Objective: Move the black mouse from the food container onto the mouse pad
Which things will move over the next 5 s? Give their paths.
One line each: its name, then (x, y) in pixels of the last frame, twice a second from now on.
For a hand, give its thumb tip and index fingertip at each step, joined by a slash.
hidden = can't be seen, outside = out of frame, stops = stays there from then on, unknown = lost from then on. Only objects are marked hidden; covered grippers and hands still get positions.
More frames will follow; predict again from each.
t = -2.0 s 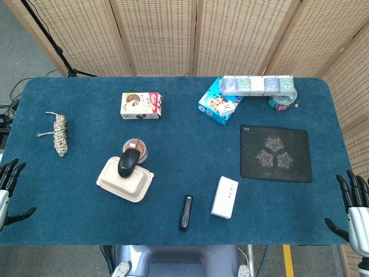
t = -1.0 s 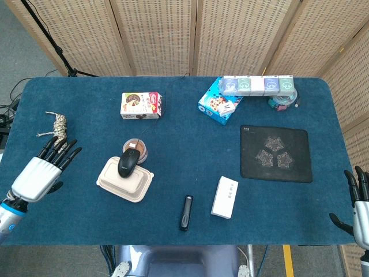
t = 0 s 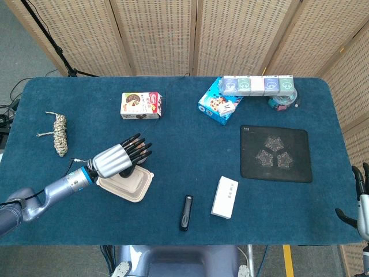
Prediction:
black wired mouse: (129, 163) (129, 163) (138, 162) (167, 158) (196, 157) (202, 155) (206, 156) (209, 158) stops
left robot hand: (136, 166)/(152, 152) (135, 175)/(150, 164) (143, 176)/(152, 166) (172, 172)/(180, 163) (201, 169)/(209, 162) (208, 165)/(215, 159) (212, 165)/(223, 155) (215, 164)/(231, 149) (182, 166)/(194, 142) (102, 174)/(102, 136) (52, 182)/(42, 137)
right robot hand: (336, 209)/(352, 166) (335, 209)/(352, 166) (334, 210)/(352, 167) (336, 209)/(353, 167) (340, 209)/(359, 166) (343, 208)/(364, 165) (343, 208)/(363, 165) (341, 209)/(361, 166) (330, 207)/(347, 163) (309, 197)/(320, 153) (269, 185)/(272, 141)

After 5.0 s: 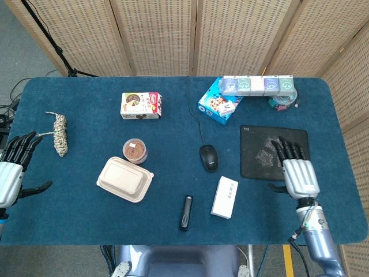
black wired mouse: (209, 158) (209, 158) (209, 158) (209, 158) (209, 157) (210, 155) (225, 141) (269, 139) (300, 154) (296, 162) (279, 163)
small white labelled box: (226, 108) (226, 108) (226, 108) (226, 108) (226, 108) (226, 108) (226, 108) (231, 107) (243, 105) (247, 105) (248, 105)
left robot hand: (52, 182)/(42, 137) (41, 184)/(25, 138) (38, 181)/(21, 135) (38, 180)/(20, 135) (37, 180)/(19, 135) (38, 181)/(20, 135) (41, 183)/(26, 137) (45, 184)/(32, 138) (48, 185)/(37, 139) stops
right robot hand: (269, 185)/(272, 141) (214, 179)/(214, 139) (195, 170)/(200, 132) (192, 170)/(200, 134) (194, 169)/(202, 137) (199, 165)/(206, 142) (214, 151)/(220, 127) (256, 148)/(266, 127) (285, 162)/(297, 143) (282, 168)/(293, 150) (267, 170)/(277, 151)

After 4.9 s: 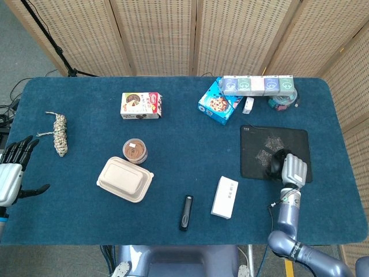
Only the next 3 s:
black wired mouse: (279, 163) (281, 162) (286, 163) (291, 165) (295, 166) stops
left robot hand: (50, 185)/(39, 140) (49, 185)/(38, 139) (49, 185)/(39, 140) (49, 186)/(39, 141) (50, 186)/(40, 141) (51, 189)/(41, 144) (48, 197)/(37, 152)
right robot hand: (266, 170)/(276, 152) (269, 168)/(279, 150) (274, 170)/(284, 151) (277, 172)/(289, 152) (282, 170)/(291, 146) (277, 173)/(289, 139) (284, 190)/(299, 149)

